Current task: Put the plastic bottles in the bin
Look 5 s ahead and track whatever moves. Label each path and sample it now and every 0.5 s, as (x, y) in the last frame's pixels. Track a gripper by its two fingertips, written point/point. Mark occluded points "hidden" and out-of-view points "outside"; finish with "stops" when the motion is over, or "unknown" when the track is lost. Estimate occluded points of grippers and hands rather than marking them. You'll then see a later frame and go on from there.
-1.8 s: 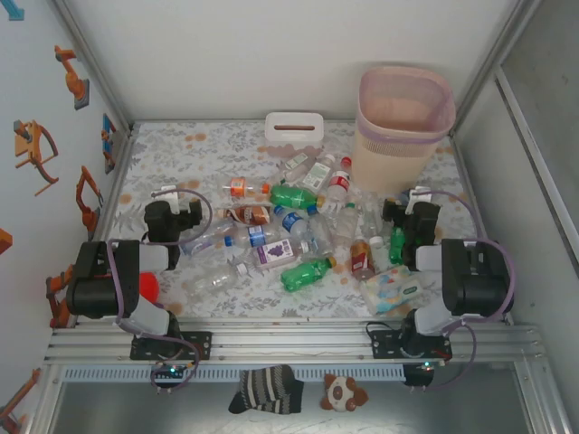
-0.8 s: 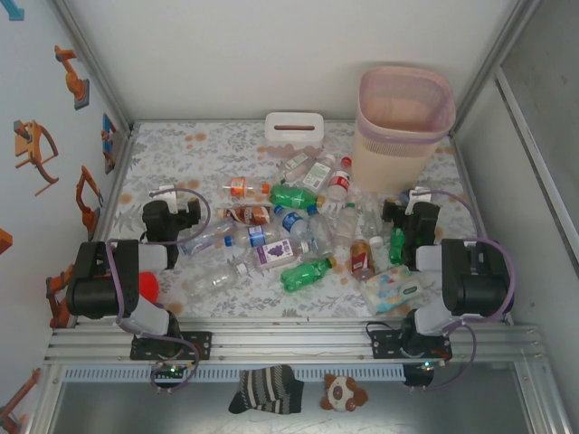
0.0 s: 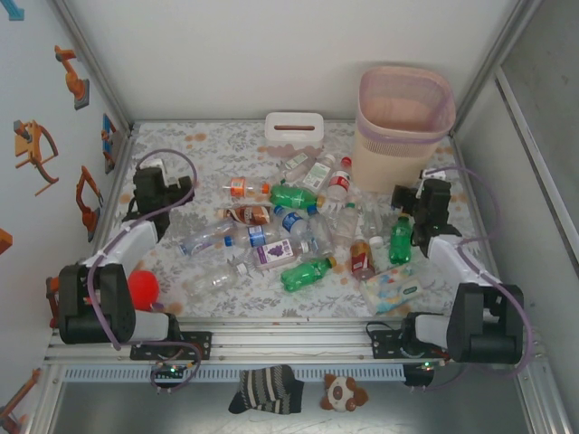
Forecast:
green bottle with yellow cap: (400, 241) (400, 241) (399, 240) (401, 235) (413, 209) (426, 184) (435, 151) (428, 89) (405, 94) (385, 102) hidden
robot's left gripper: (153, 188)/(184, 183) (159, 185)/(188, 175) (184, 198)/(213, 193) (183, 200)/(210, 193) (182, 201)/(209, 194) (174, 202)/(202, 195) (166, 199)/(195, 192) (157, 199)/(188, 192) (153, 198)/(184, 191) stops
robot's right gripper: (402, 189)/(432, 195) (395, 210)/(422, 219) (391, 231)/(412, 239) (392, 233)/(409, 239) (396, 230)/(413, 236) (411, 209)/(429, 215) (428, 151)/(448, 159) (420, 90)/(439, 97) (398, 83)/(416, 88) (376, 103)/(392, 107) (367, 138)/(383, 140)

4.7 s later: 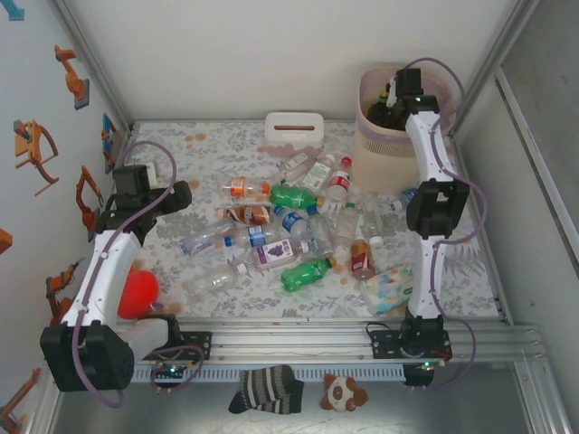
robot's left gripper: (150, 197)/(182, 191) (150, 197)/(183, 190) (151, 197)/(184, 191) (154, 198)/(186, 192) (156, 198)/(188, 192) (160, 199)/(191, 193) (163, 200)/(193, 194) stops
robot's right gripper: (371, 120)/(387, 123) (366, 145)/(381, 147) (363, 144)/(382, 147) (376, 118)/(398, 121) (394, 107)/(418, 110) (443, 138)/(467, 149) (447, 185)/(465, 200) (436, 187)/(447, 203) (432, 179)/(442, 195) (422, 181)/(429, 200) (419, 186)/(426, 206)

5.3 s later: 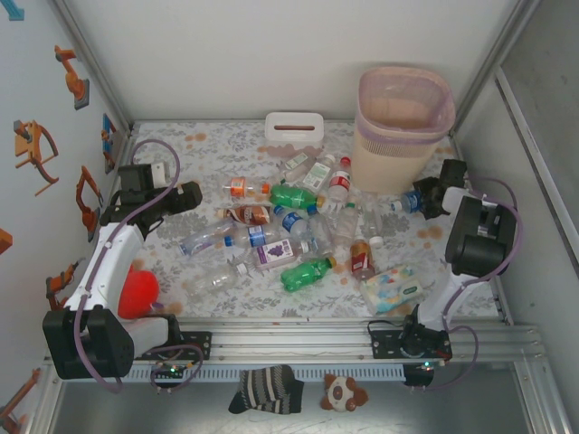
blue-label bottle with white cap: (417, 200) (421, 197) (435, 179) (449, 160) (450, 106) (422, 98) (415, 109) (407, 119) hidden hidden hidden
robot's left gripper: (165, 199)/(195, 193) (165, 199)/(195, 193) (168, 201)/(197, 194) (170, 201)/(199, 195) (171, 201)/(200, 195) (171, 200)/(201, 195) (170, 201)/(199, 195) (169, 201)/(199, 195) (169, 201)/(199, 196) (171, 201)/(201, 196) (179, 206)/(210, 204)
robot's right gripper: (418, 188)/(425, 207) (422, 187)/(428, 203) (436, 174)/(442, 190) (452, 146)/(460, 163) (447, 89)/(461, 103) (417, 83)/(436, 89) (407, 104)/(426, 107) (398, 127)/(416, 127) (396, 128)/(416, 129) (395, 127)/(418, 128) (406, 102)/(430, 105)

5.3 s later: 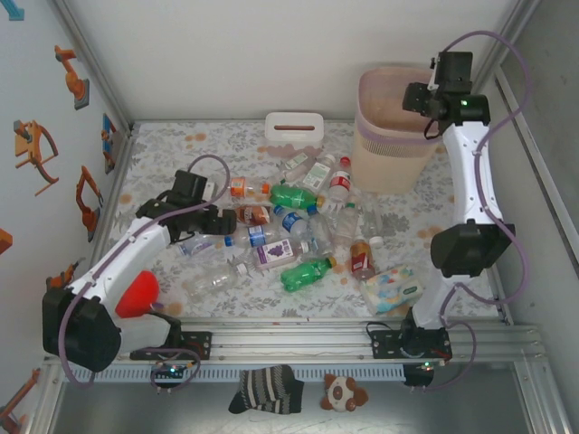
clear unlabeled bottle with white cap: (215, 280) (215, 280) (215, 280) (215, 280) (215, 280) (228, 265) (243, 245) (261, 223) (282, 198) (287, 191) (297, 171)
robot's left gripper: (198, 218)/(229, 222) (211, 254)/(243, 265) (223, 255)/(244, 279) (232, 261)/(244, 279) (240, 265)/(247, 277) (243, 261)/(247, 269) (259, 220)/(265, 228) (279, 182)/(286, 189) (289, 166)/(295, 175) (289, 160)/(296, 172) (262, 151)/(278, 177)
robot's right gripper: (412, 97)/(437, 101) (416, 115)/(441, 121) (417, 118)/(443, 124) (420, 120)/(447, 125) (420, 122)/(447, 127) (418, 124)/(444, 129) (372, 145)/(393, 142) (307, 207)/(316, 182) (278, 217)/(280, 191) (278, 212)/(279, 192) (284, 193)/(288, 174)

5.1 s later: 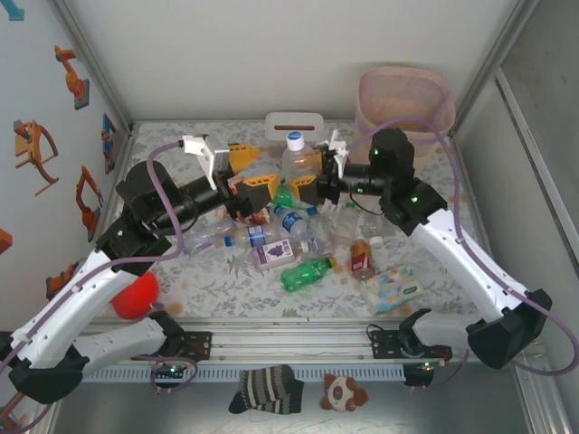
clear unlabeled bottle with white cap: (299, 165) (367, 87) (403, 80) (408, 99) hidden hidden hidden hidden hidden hidden hidden
robot's left gripper: (259, 151)/(276, 178) (258, 160)/(277, 183) (259, 170)/(278, 192) (257, 175)/(276, 195) (253, 178)/(274, 197) (249, 178)/(270, 197) (240, 181)/(263, 197) (227, 184)/(254, 199) (205, 206)/(230, 220) (195, 220)/(213, 230) (195, 229)/(215, 240)
robot's right gripper: (289, 183)/(295, 165) (347, 94)/(364, 89) (397, 77)/(416, 80) (401, 108)/(420, 108) (399, 127)/(417, 126) (396, 132)/(416, 130) (397, 123)/(423, 121) (410, 96)/(439, 96) (409, 109)/(438, 112) (405, 127)/(432, 131) (405, 128)/(432, 131)

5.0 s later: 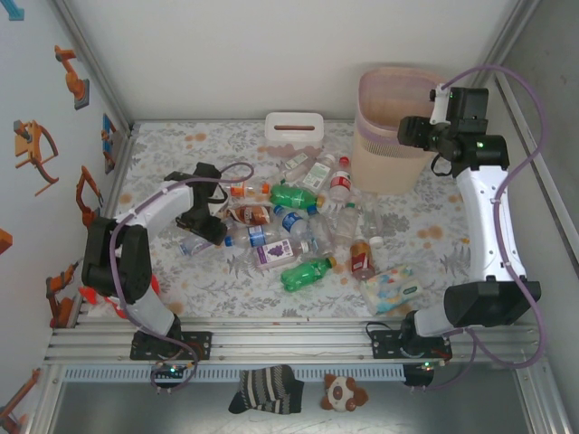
bluish bottle with purple label: (207, 237) (206, 239) (205, 242) (213, 220) (224, 191) (242, 180) (257, 181) (259, 181) (274, 169) (321, 132) (376, 87)
robot's left gripper: (195, 229)/(215, 241) (198, 240)/(215, 247) (200, 241)/(212, 246) (201, 220)/(214, 224) (222, 187)/(232, 193) (248, 178)/(255, 186) (261, 181)/(266, 190) (262, 181)/(267, 191) (258, 177)/(267, 191) (223, 174)/(240, 186) (193, 195)/(215, 203)
robot's right gripper: (405, 128)/(432, 131) (404, 131)/(431, 134) (404, 132)/(431, 134) (401, 131)/(427, 134) (358, 130)/(378, 132) (300, 141)/(317, 136) (258, 161)/(273, 150) (242, 171)/(253, 162) (249, 165)/(259, 158) (312, 115)/(326, 113) (376, 61)/(396, 60)

